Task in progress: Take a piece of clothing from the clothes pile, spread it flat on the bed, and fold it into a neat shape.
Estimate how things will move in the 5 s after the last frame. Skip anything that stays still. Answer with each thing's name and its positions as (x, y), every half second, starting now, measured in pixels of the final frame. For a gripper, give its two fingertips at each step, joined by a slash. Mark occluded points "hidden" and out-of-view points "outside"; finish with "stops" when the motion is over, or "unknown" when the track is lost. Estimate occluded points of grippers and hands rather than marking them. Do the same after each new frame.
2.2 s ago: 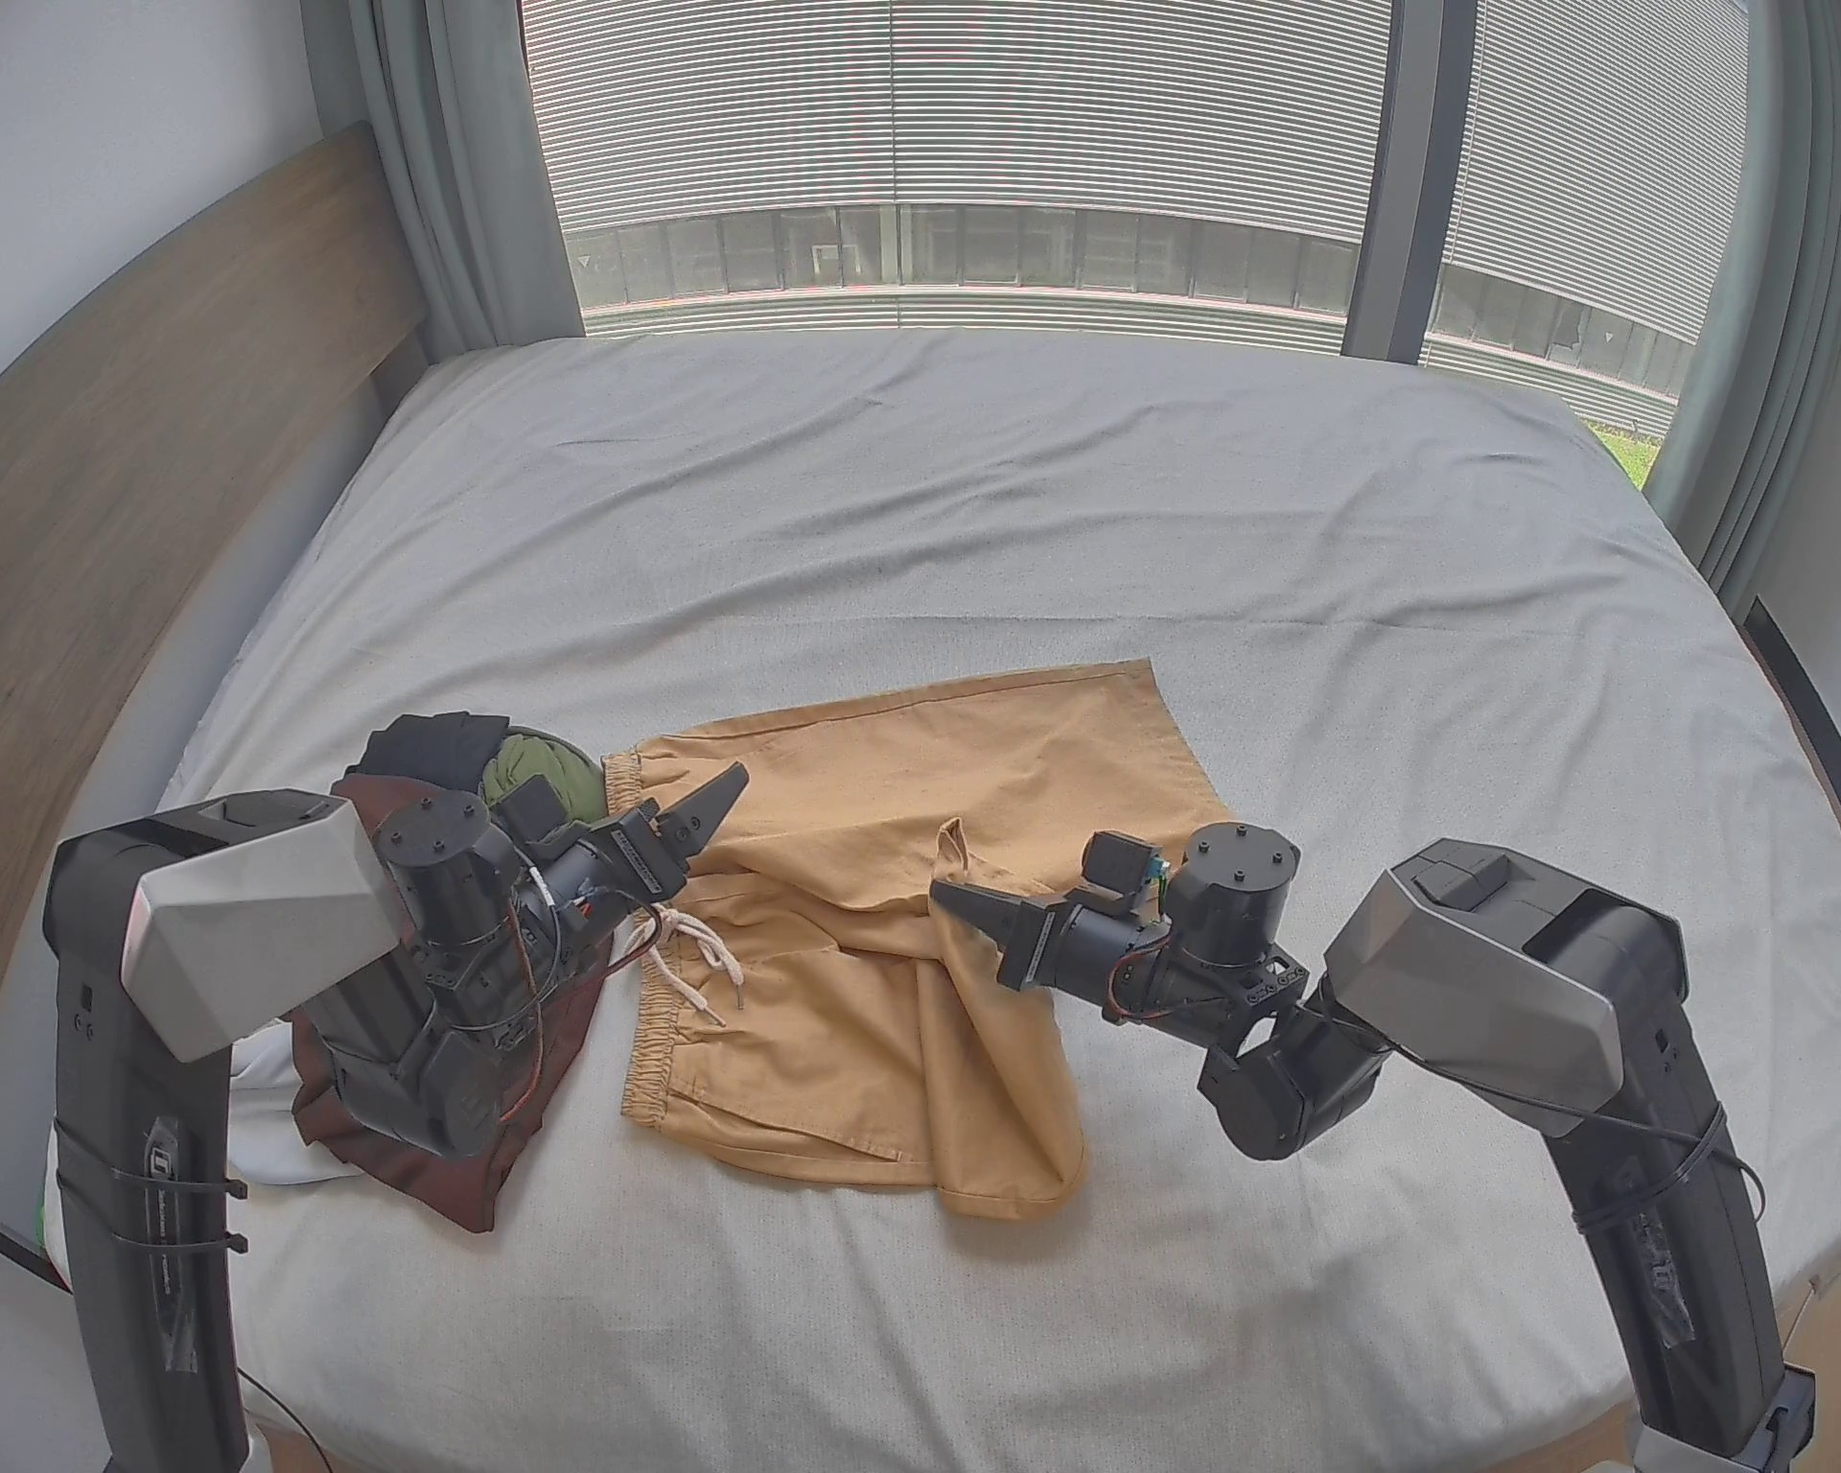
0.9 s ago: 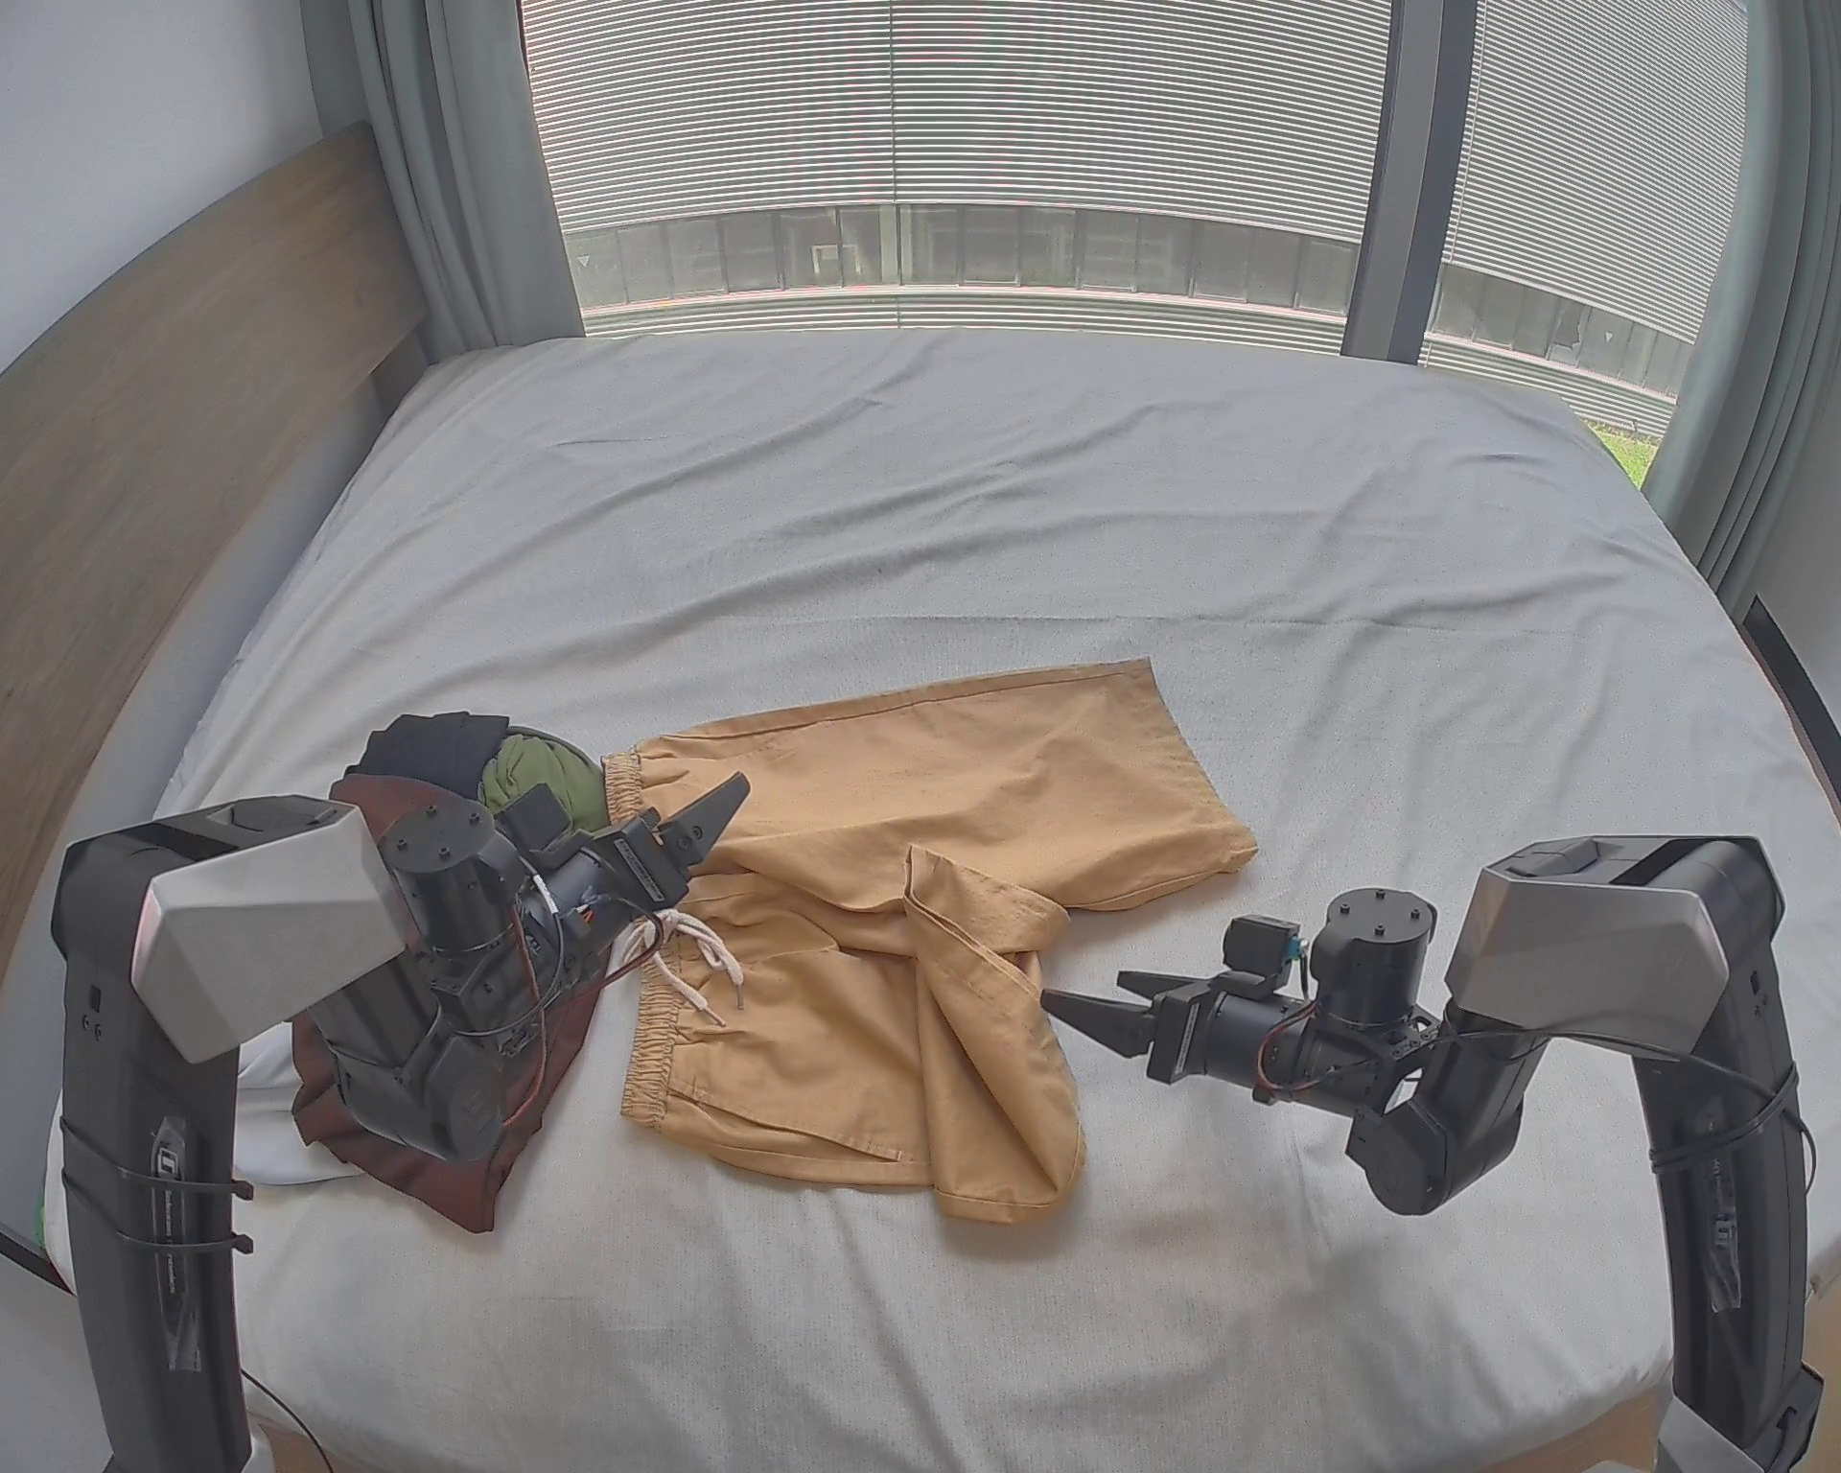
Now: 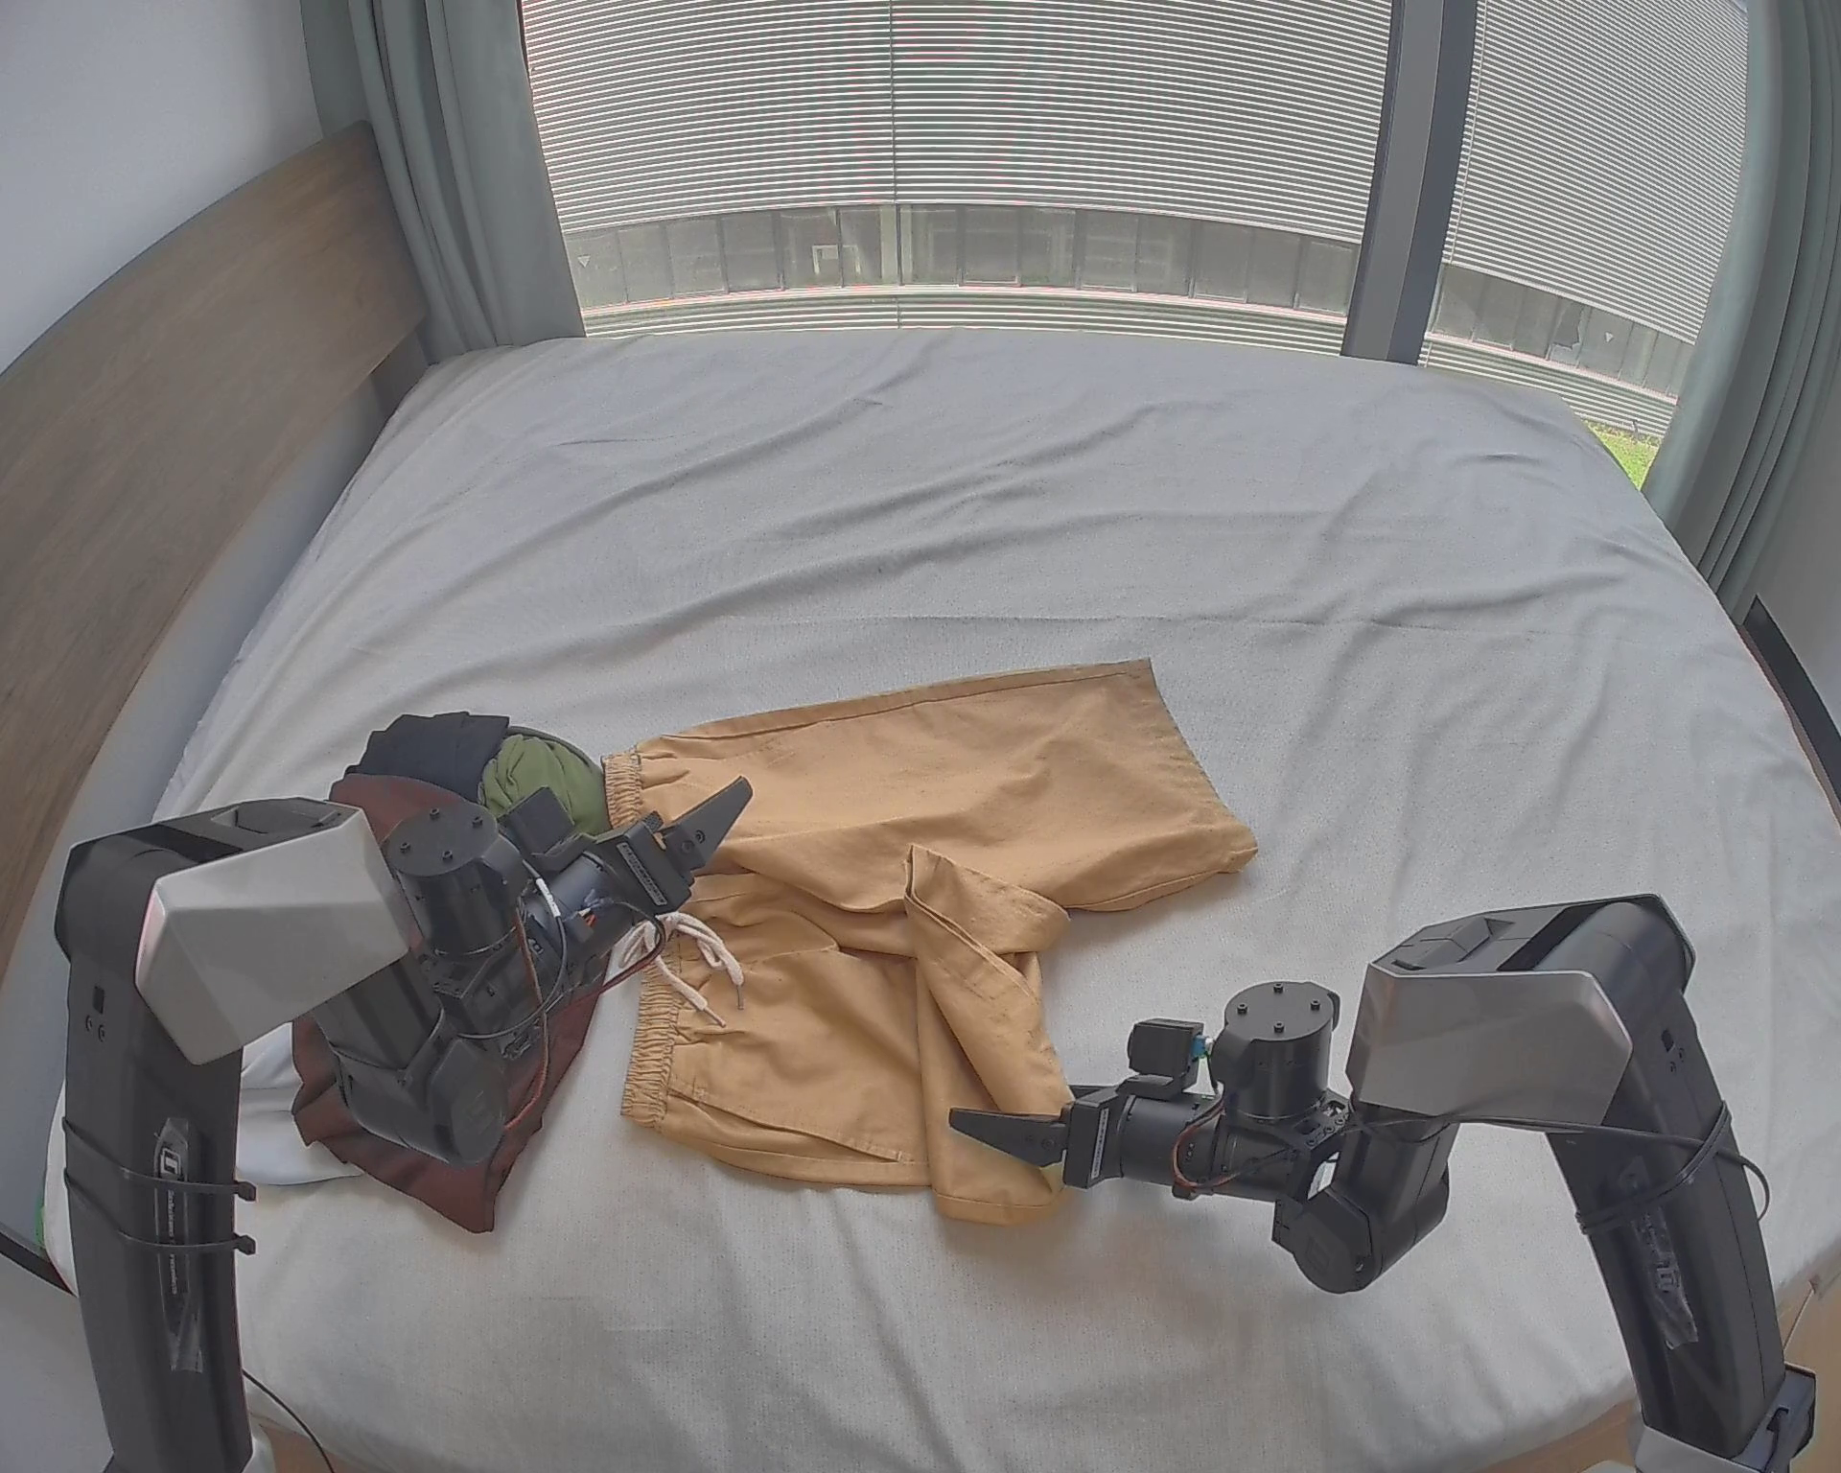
tan drawstring shorts: (909, 915) (909, 915) (909, 915) (909, 915) (909, 915) (909, 915) (915, 918) (929, 924) (944, 931) stops
robot's left gripper: (656, 815)/(741, 786) (655, 817)/(740, 788) (655, 819)/(740, 790) (656, 817)/(740, 788) (655, 815)/(740, 786) (655, 815)/(740, 785) (655, 813)/(740, 783) (656, 818)/(741, 789) (654, 841)/(739, 813) (625, 939)/(711, 916) (605, 1033)/(692, 1009)
robot's right gripper: (958, 1106)/(1034, 1083) (965, 1119)/(1032, 1102) (999, 1088)/(1065, 1075) (1019, 1095)/(1085, 1084) (1025, 1082)/(1089, 1072) (1026, 1083)/(1078, 1075) (1073, 1073)/(1077, 1072) (1179, 1034)/(1182, 1034) (1302, 1064)/(1305, 1064) (1319, 1107)/(1322, 1108) (1321, 1119)/(1325, 1120)

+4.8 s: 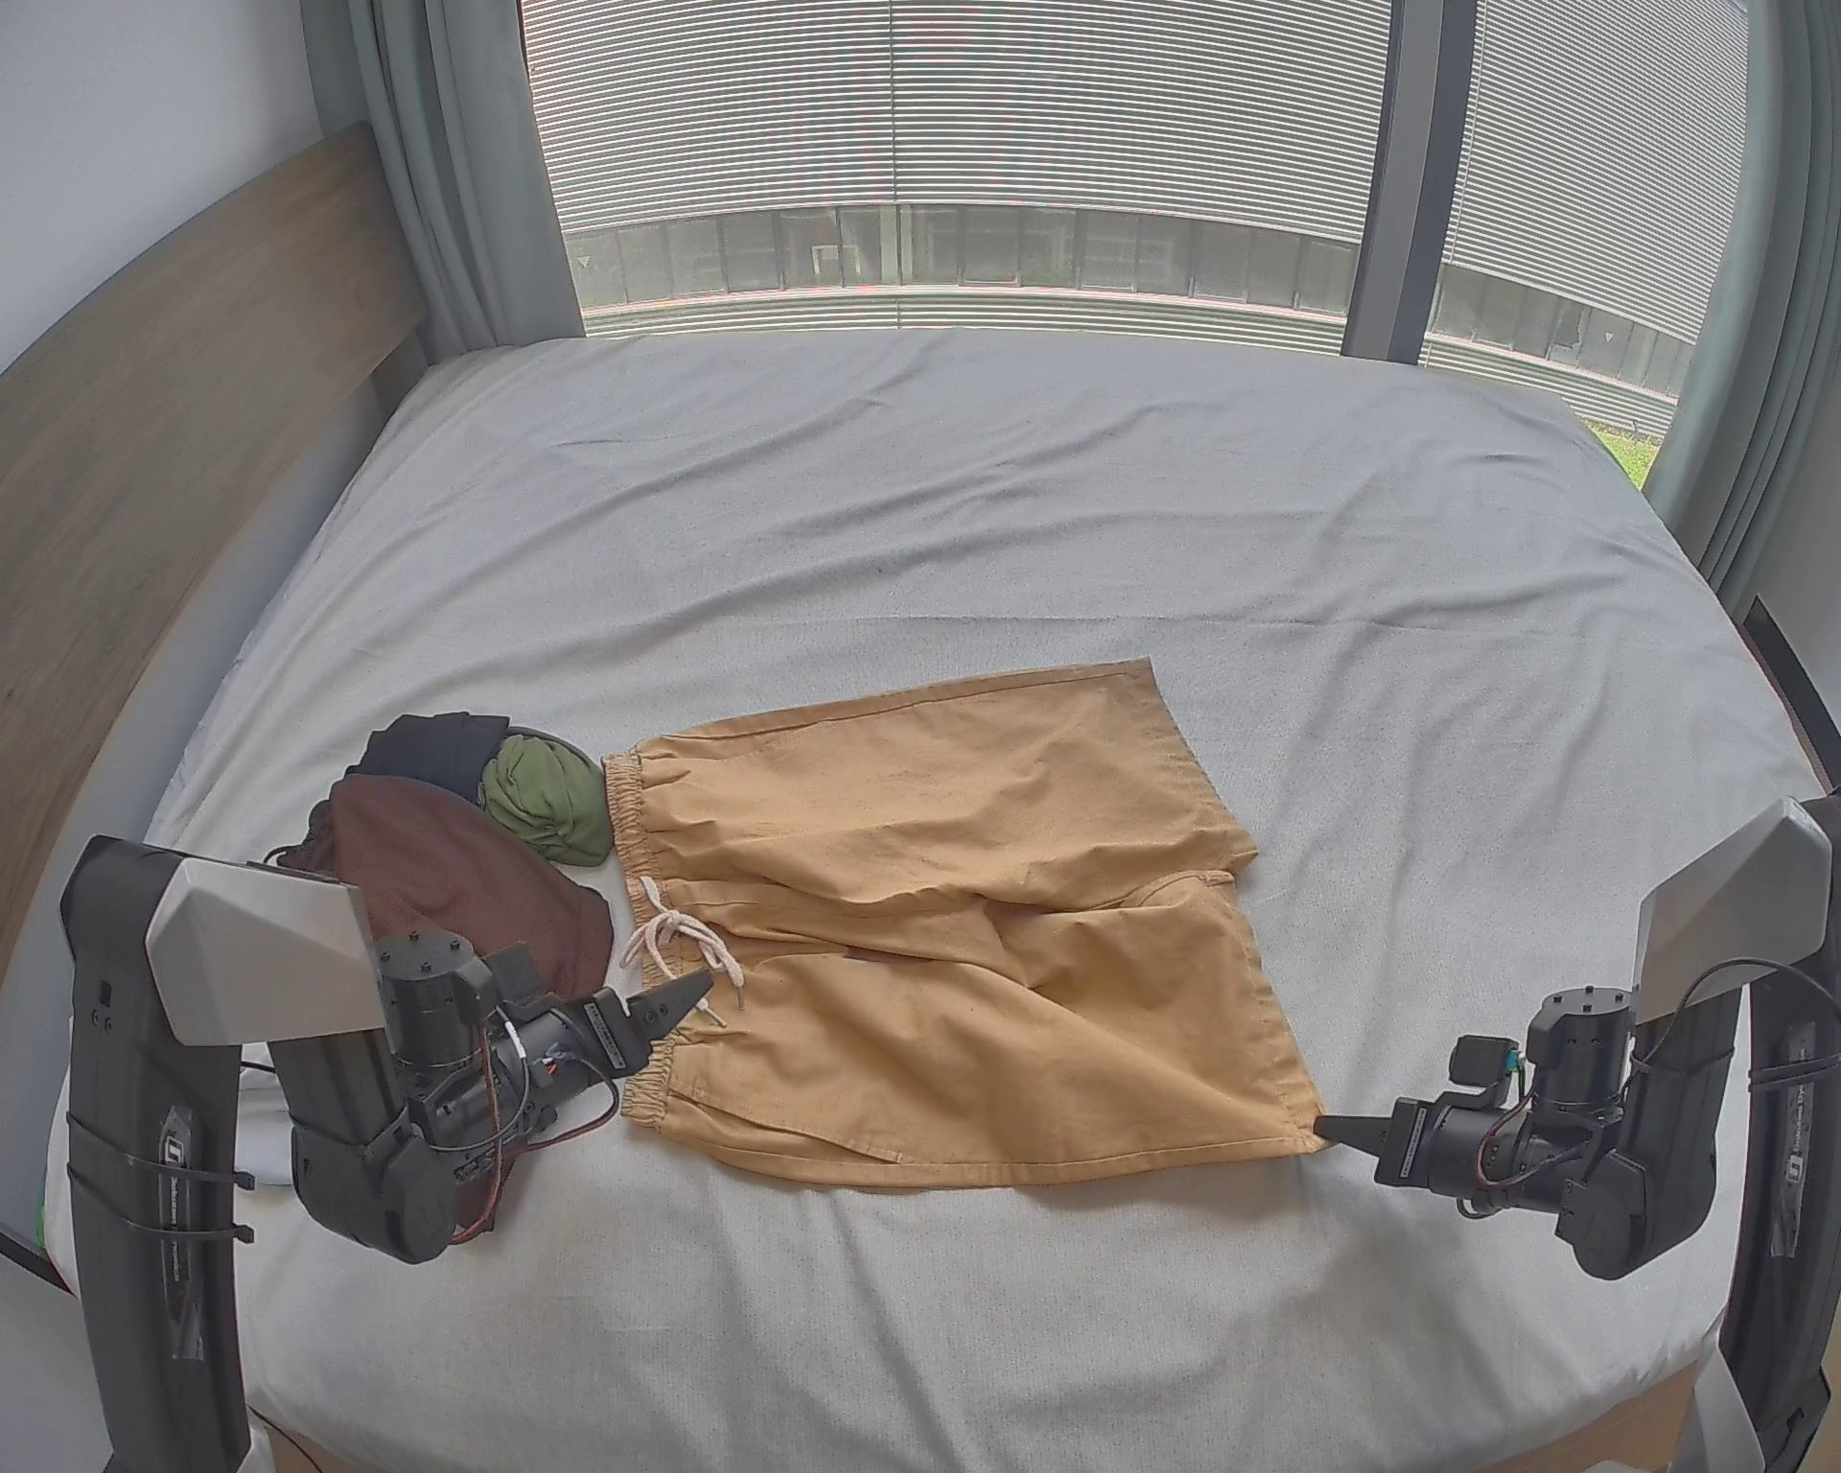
tan drawstring shorts: (955, 938) (955, 938) (956, 940) (960, 948) (967, 962) (972, 976) stops
robot's left gripper: (617, 995)/(704, 972) (602, 1078)/(691, 1054) (613, 1108)/(703, 1085) (656, 1096)/(663, 1094) (648, 1126)/(655, 1124) (634, 1161)/(641, 1160) (606, 1145)/(679, 1138) (592, 1074)/(683, 1063) stops
robot's right gripper: (1321, 1119)/(1325, 1119) (1323, 1121)/(1326, 1121) (1324, 1120)/(1328, 1121) (1326, 1122)/(1329, 1122) (1339, 1174)/(1342, 1173) (1348, 1201)/(1352, 1200) (1316, 1180)/(1384, 1163) (1300, 956)/(1367, 956) (1267, 932)/(1333, 943) (1237, 944)/(1306, 955) (1258, 944)/(1269, 946)

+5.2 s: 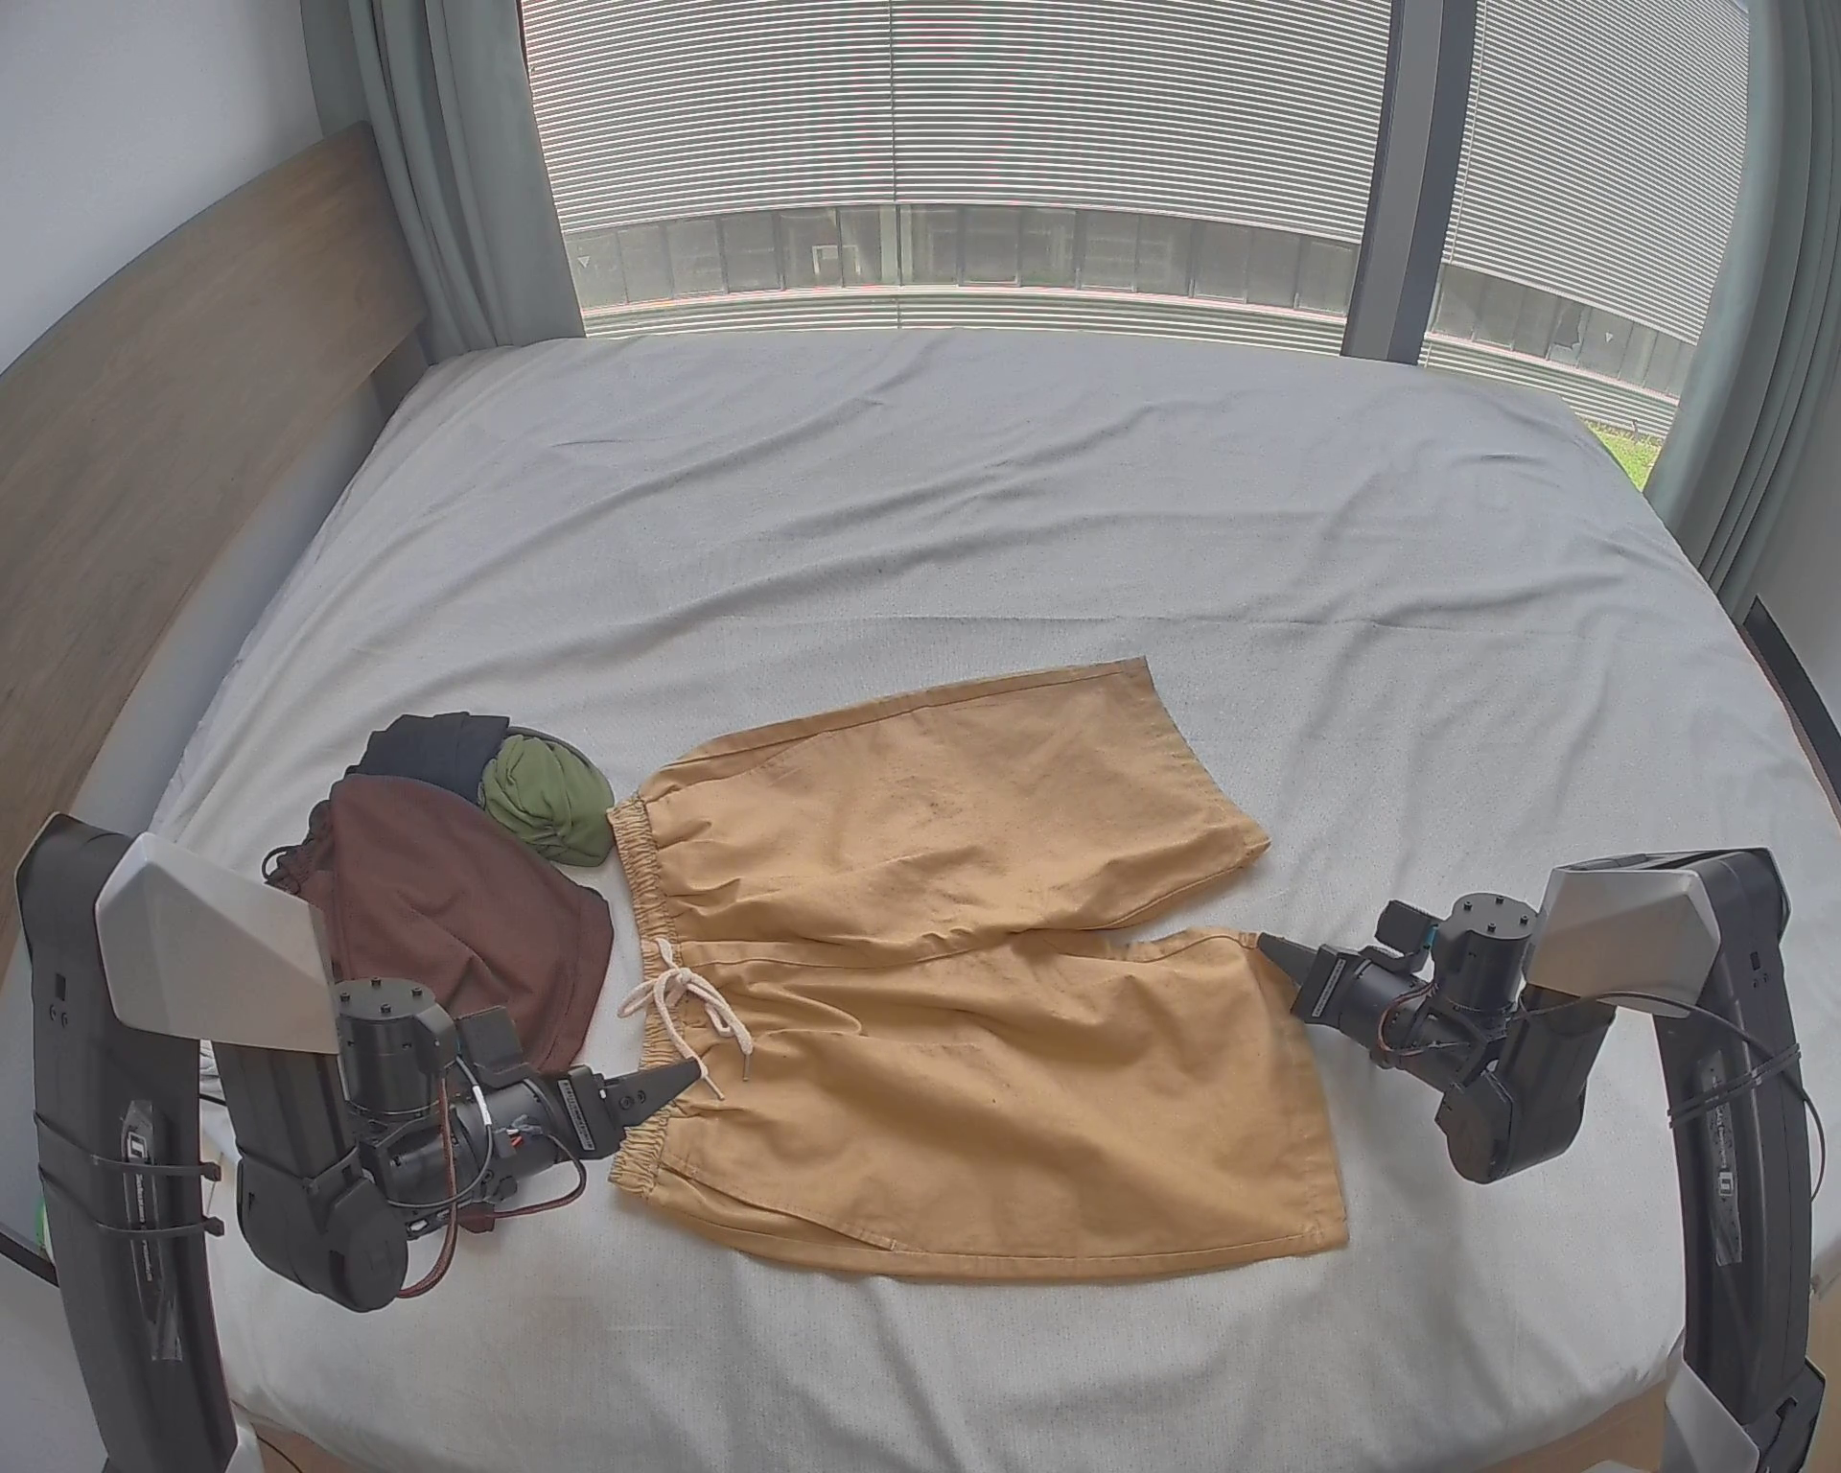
robot's left gripper: (602, 1075)/(693, 1064) (602, 1088)/(693, 1077) (599, 1114)/(690, 1102) (613, 1168)/(707, 1158) (627, 1169)/(691, 1162) (654, 1165)/(661, 1164) stops
robot's right gripper: (1265, 935)/(1269, 936) (1283, 899)/(1287, 900) (1255, 896)/(1315, 911) (1269, 889)/(1339, 903) (1271, 896)/(1341, 910) (1276, 1009)/(1354, 1001) (1281, 1120)/(1362, 1103) (1271, 1182)/(1347, 1164) (1260, 1198)/(1335, 1181) (1291, 1196)/(1303, 1193) (1296, 1198)/(1301, 1197)

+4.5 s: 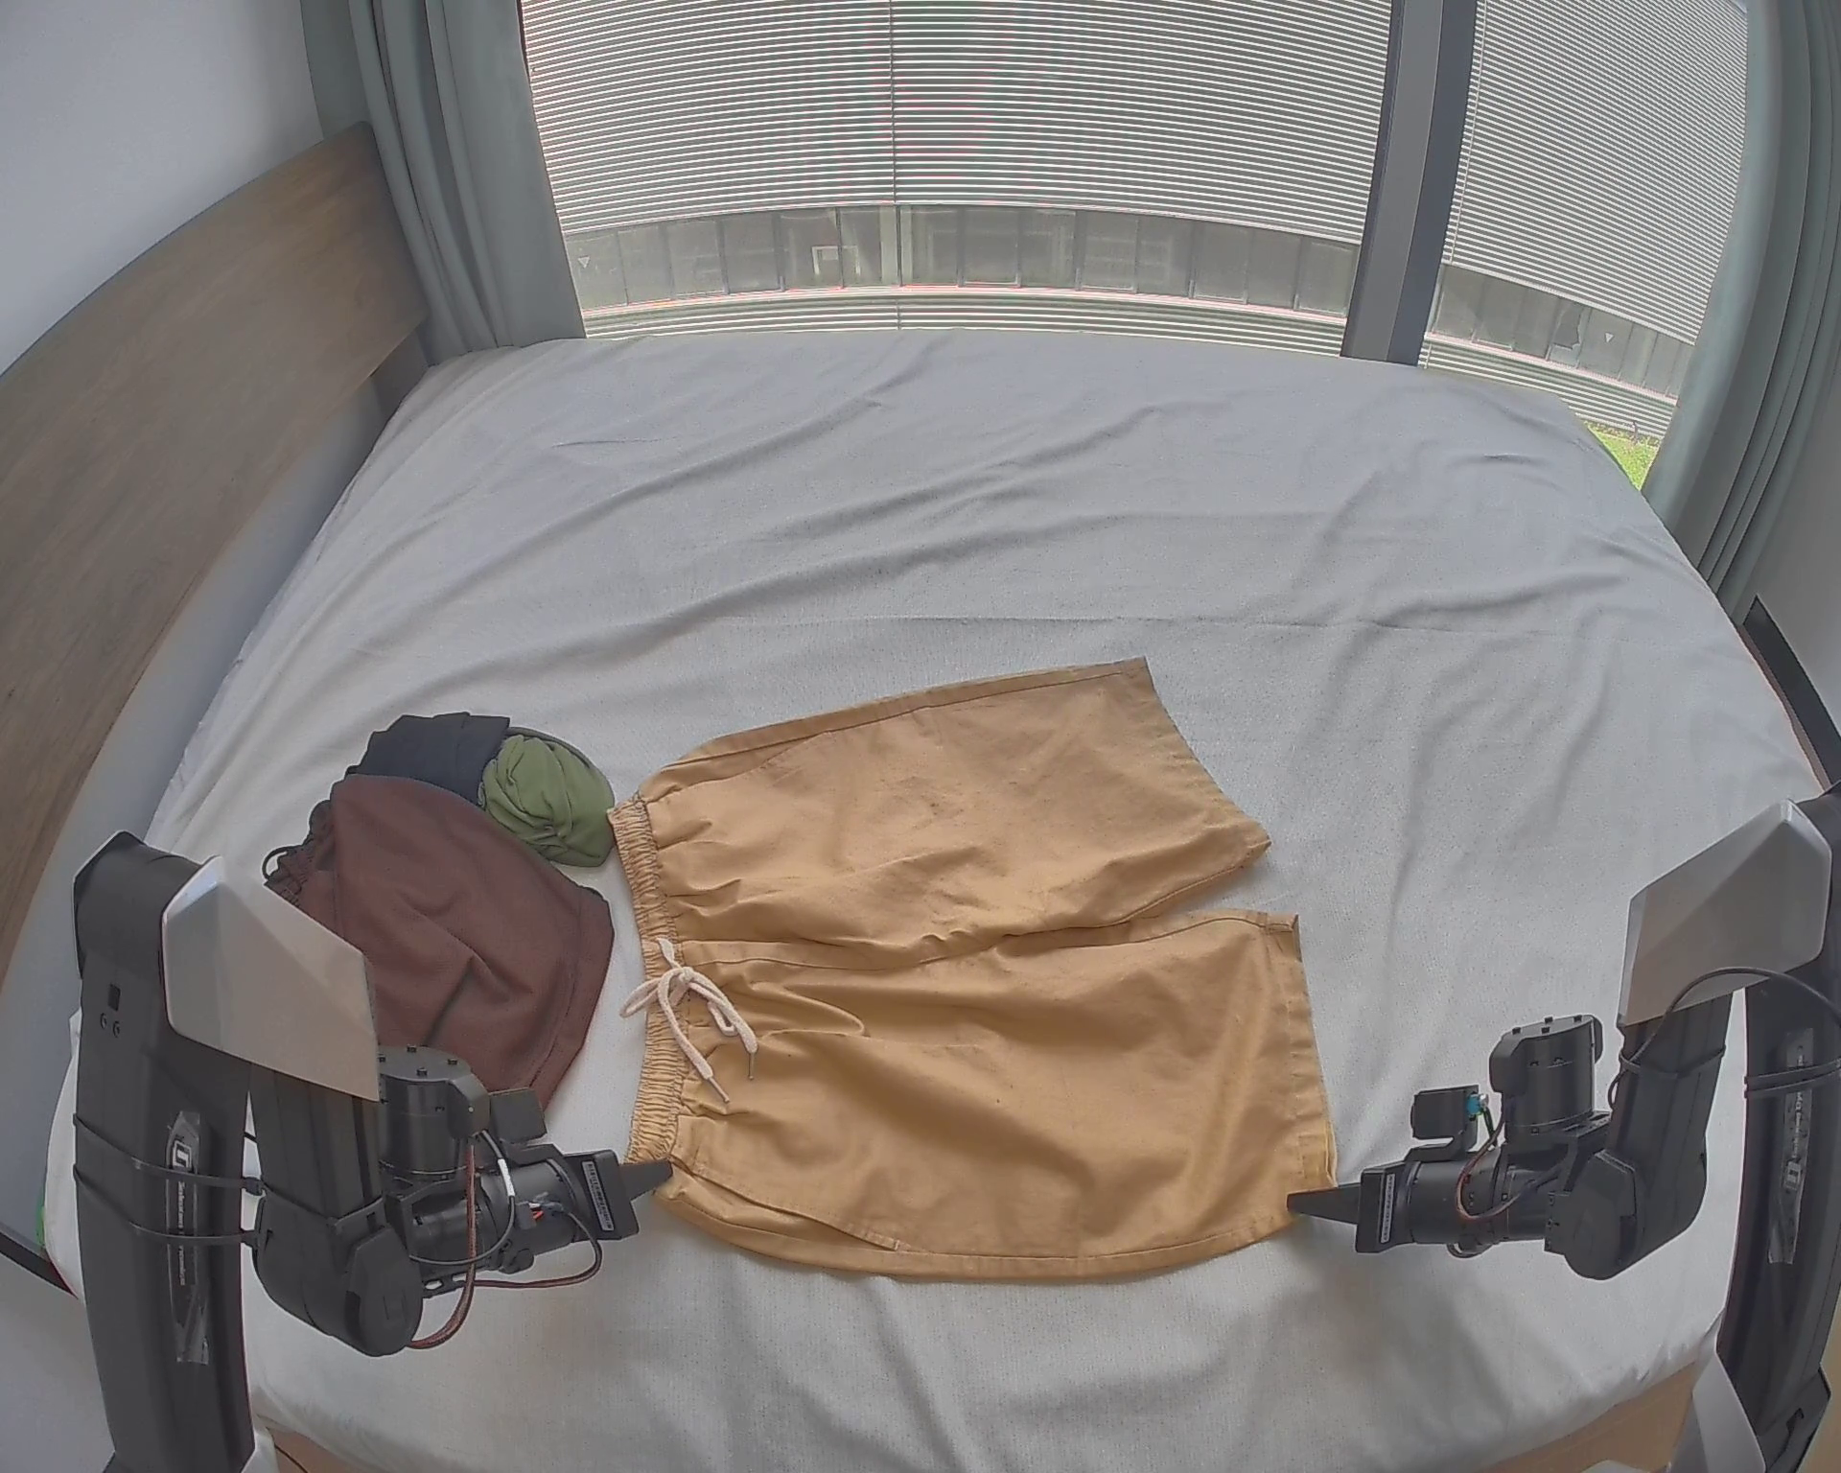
tan drawstring shorts: (969, 981) (971, 997) (971, 1010) (968, 1010) (964, 1010) (958, 965) (957, 931) (962, 912) (967, 898) (967, 886) (962, 870)
robot's left gripper: (660, 1167)/(667, 1166) (661, 1173)/(668, 1172) (641, 1249)/(649, 1249) (636, 1286)/(643, 1287) (639, 1215)/(647, 1215) (642, 1133)/(649, 1132) (648, 1086)/(655, 1084) (643, 1035)/(650, 1032) (638, 1008)/(644, 1003) (625, 973)/(632, 968) (612, 945)/(618, 939)
robot's right gripper: (1291, 1196)/(1303, 1193) (1296, 1198)/(1301, 1197) (1323, 1238)/(1327, 1236) (1339, 1253)/(1343, 1251) (1339, 1160)/(1344, 1158) (1331, 1004)/(1335, 1003) (1322, 912)/(1326, 912) (1309, 815)/(1313, 815) (1294, 758)/(1299, 758) (1274, 698)/(1279, 698) (1228, 650)/(1232, 650)

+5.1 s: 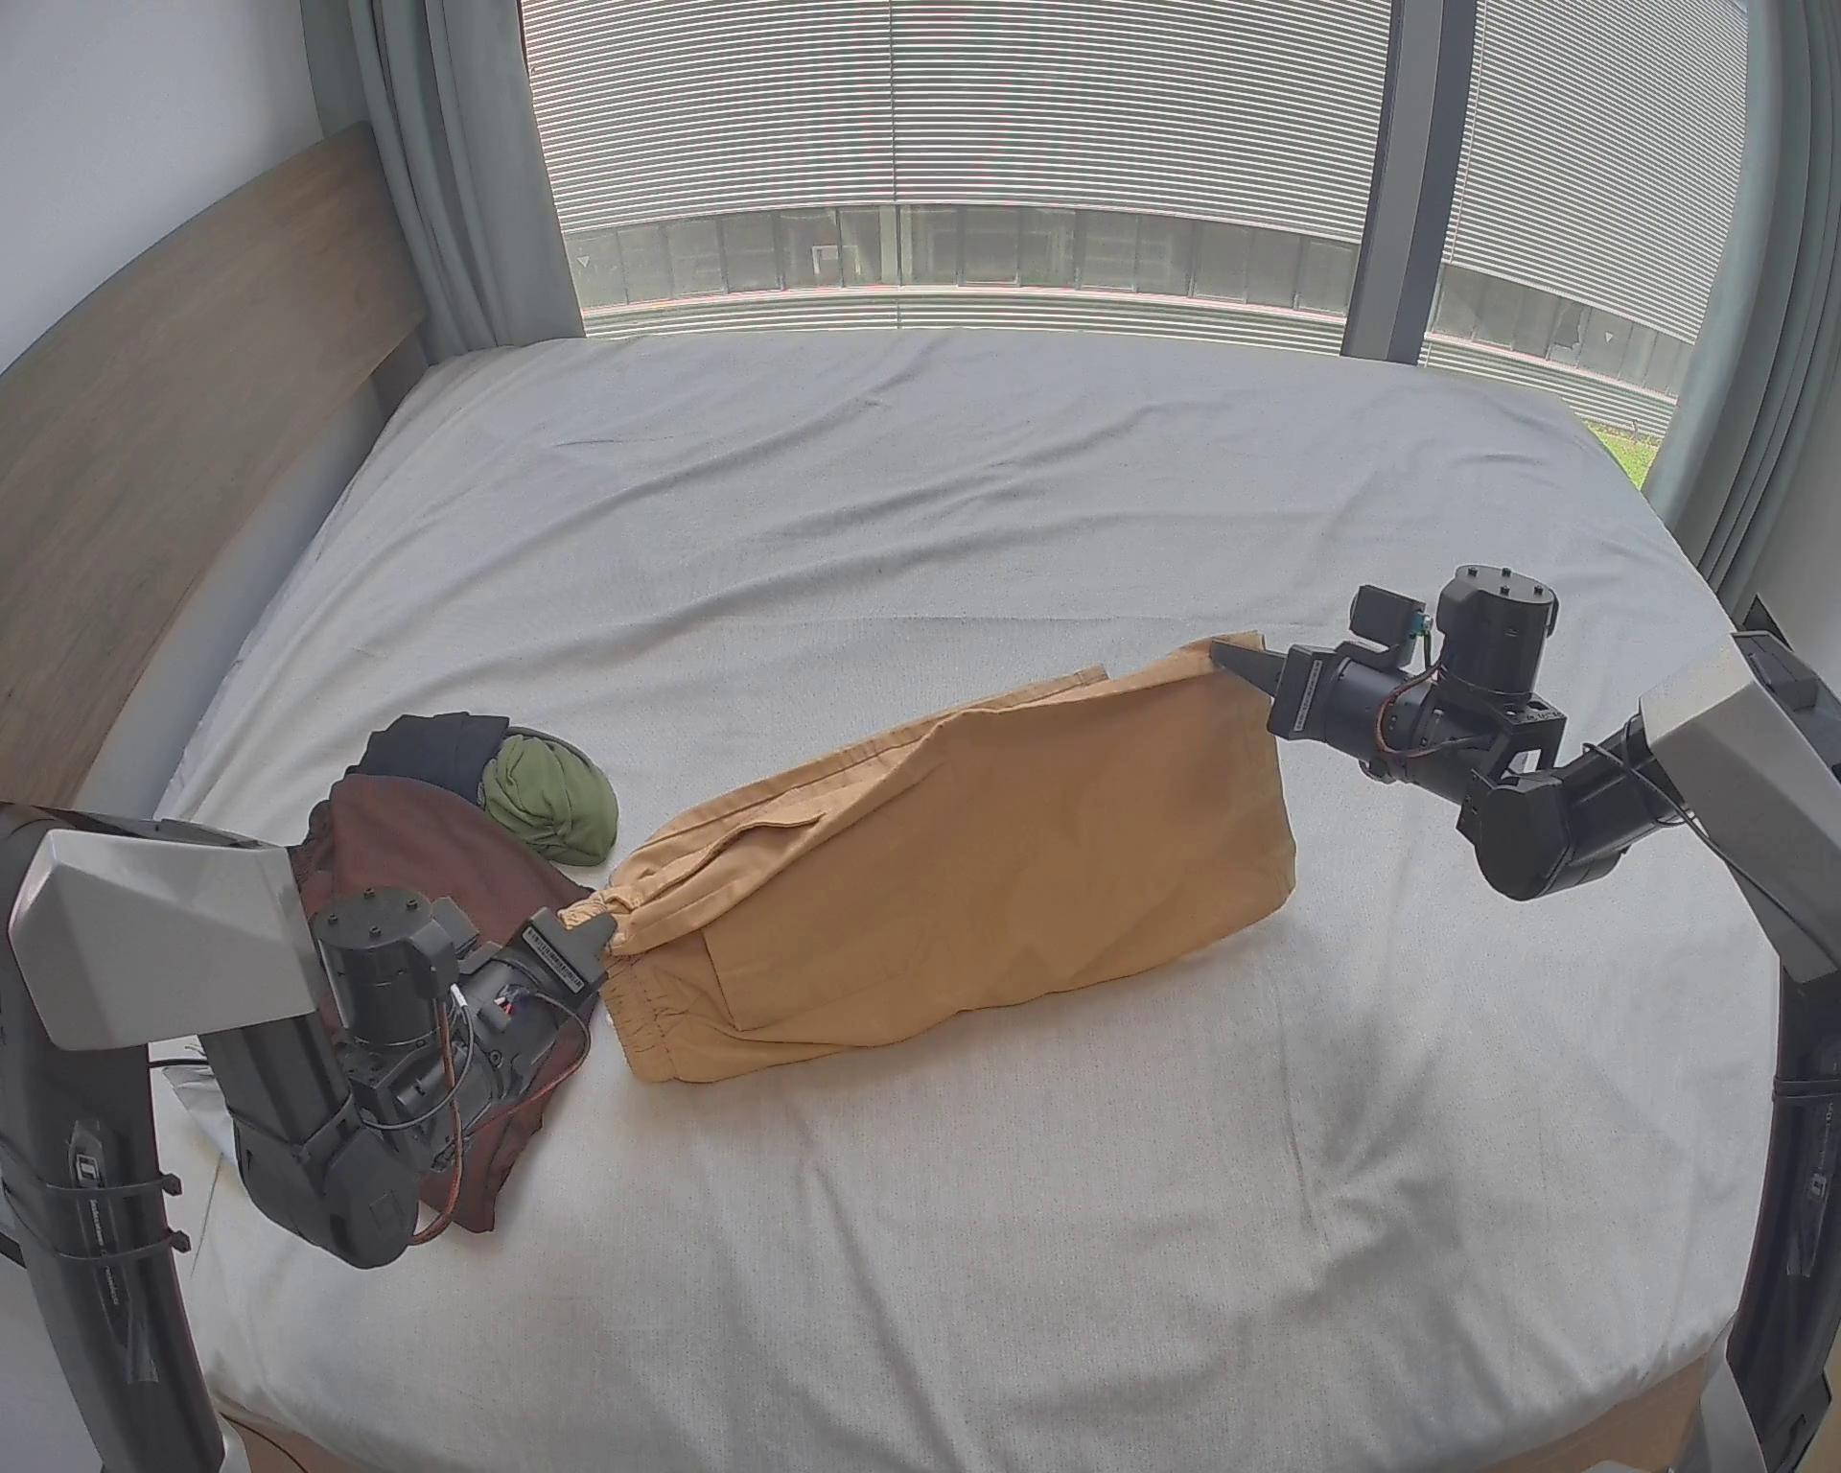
robot's left gripper: (603, 927)/(609, 921) (597, 917)/(603, 911) (589, 914)/(595, 908) (579, 917)/(584, 911) (583, 920)/(588, 914) (541, 934)/(609, 856) (553, 929)/(622, 852) (612, 866)/(708, 817) (614, 865)/(716, 826) (583, 863)/(689, 831) (585, 869)/(690, 838)
robot's right gripper: (1218, 644)/(1223, 645) (1192, 605)/(1196, 606) (1166, 620)/(1170, 621) (1150, 616)/(1155, 617) (1149, 625)/(1154, 625) (1111, 603)/(1196, 618) (1108, 646)/(1194, 670) (1173, 695)/(1254, 730) (1181, 760)/(1259, 790) (1169, 864)/(1248, 892) (1149, 902)/(1229, 929)

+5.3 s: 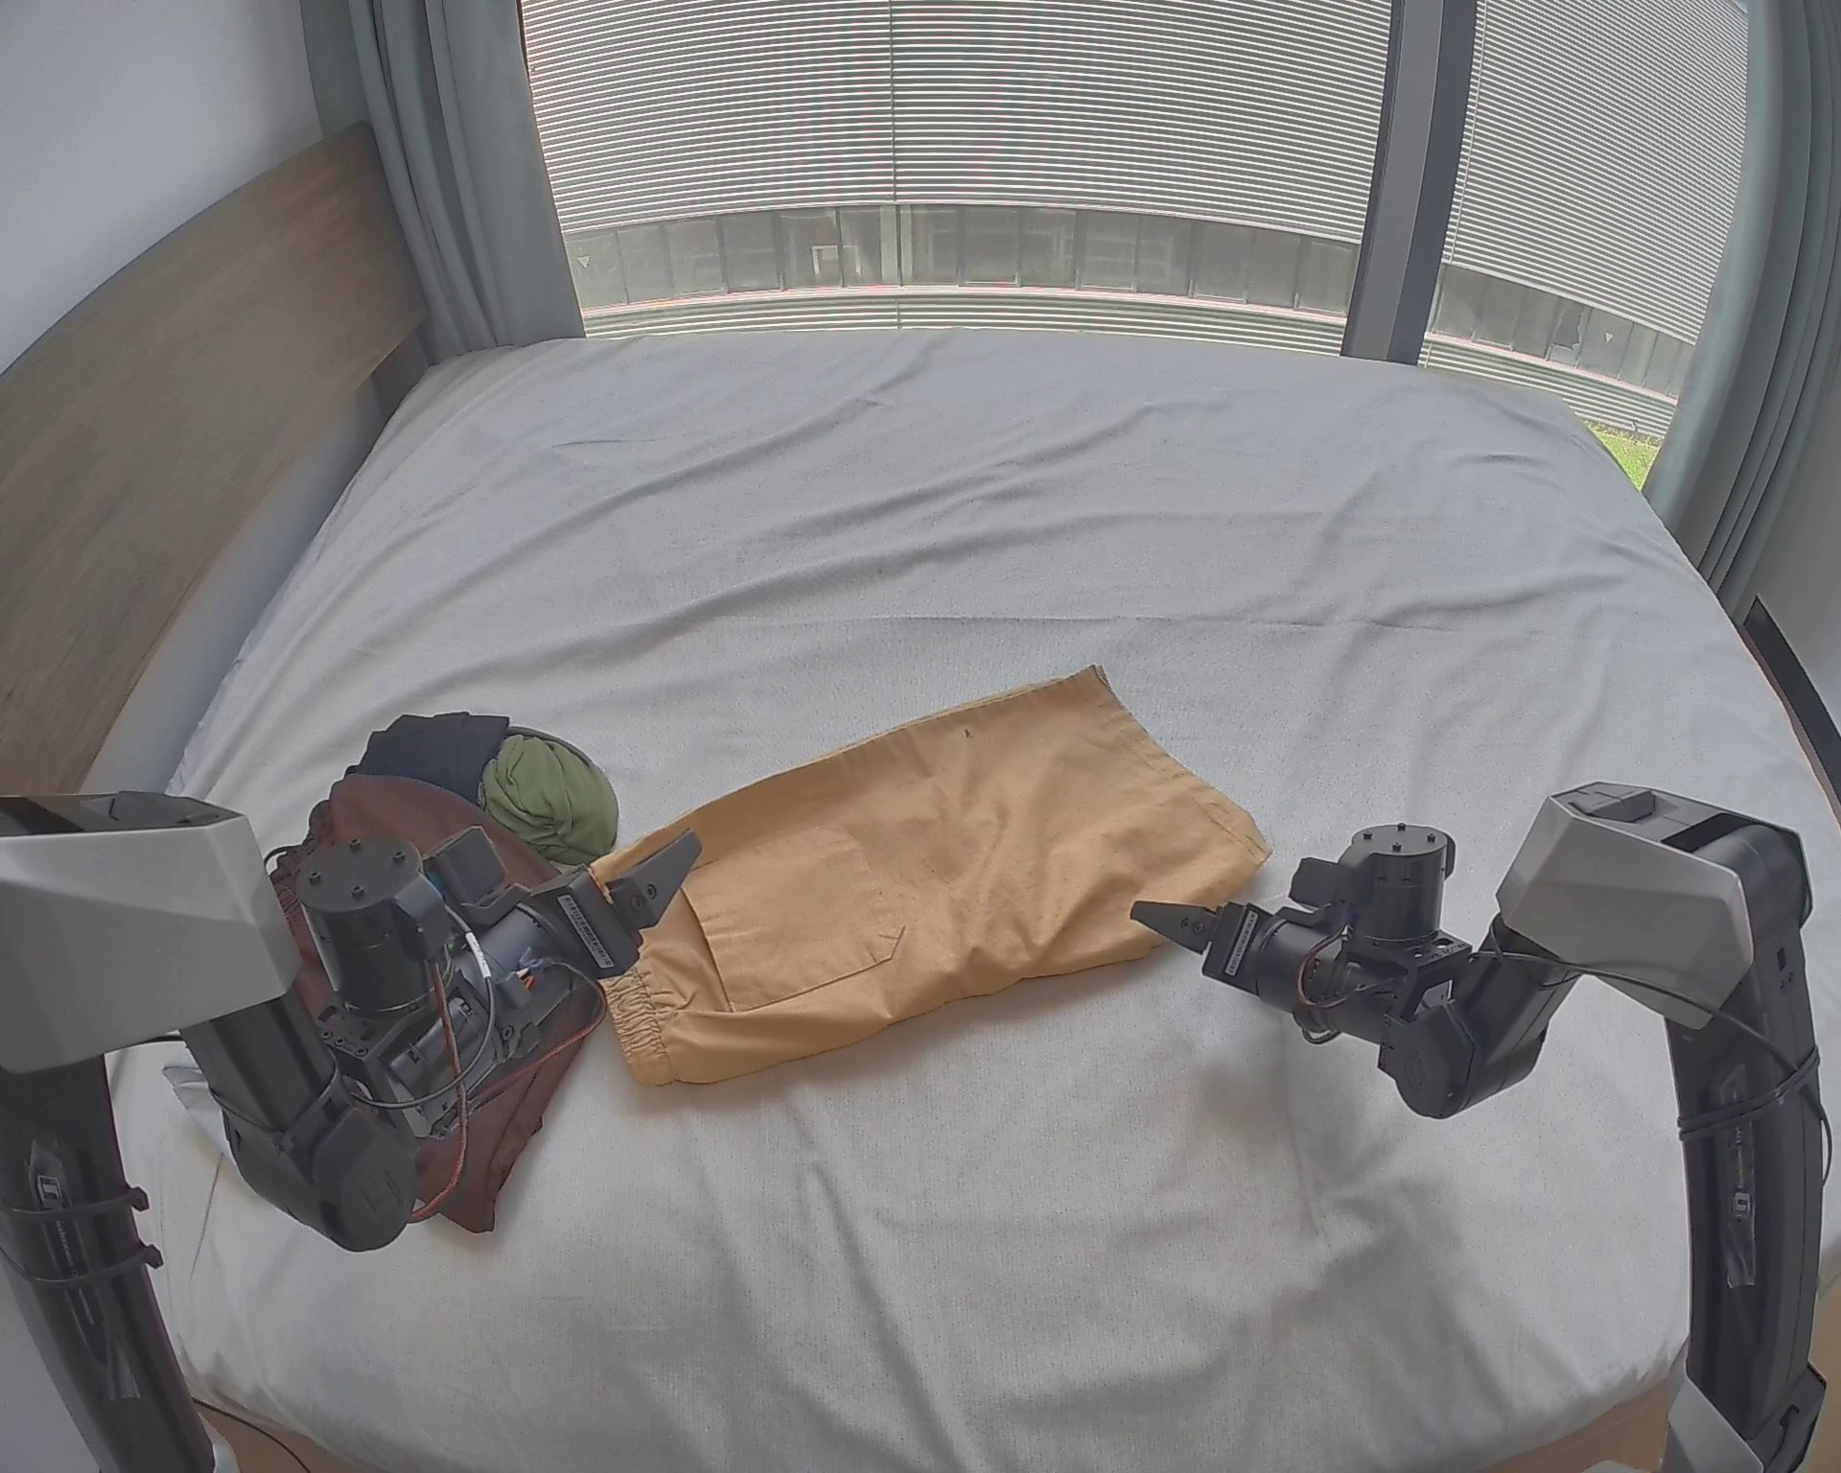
tan drawstring shorts: (932, 877) (932, 877) (932, 877) (934, 880) (939, 887) (951, 902) (988, 951) (1039, 1009) (1052, 1026) stops
robot's left gripper: (585, 869)/(690, 838) (580, 868)/(685, 836) (579, 868)/(683, 836) (584, 873)/(689, 842) (589, 883)/(694, 853) (593, 894)/(697, 863) (595, 897)/(699, 867) (596, 900)/(700, 870) (606, 917)/(711, 889) (625, 974)/(730, 951) (665, 1033)/(762, 997)
robot's right gripper: (1140, 904)/(1216, 938) (1091, 891)/(1172, 923) (1040, 847)/(1120, 887) (1040, 847)/(1120, 886) (1085, 880)/(1092, 884) (1110, 922)/(1119, 924) (1165, 987)/(1174, 988) (1241, 1068)/(1250, 1068) (1221, 1096)/(1288, 1095) (1202, 1180)/(1303, 1166) (1122, 1142)/(1220, 1123)

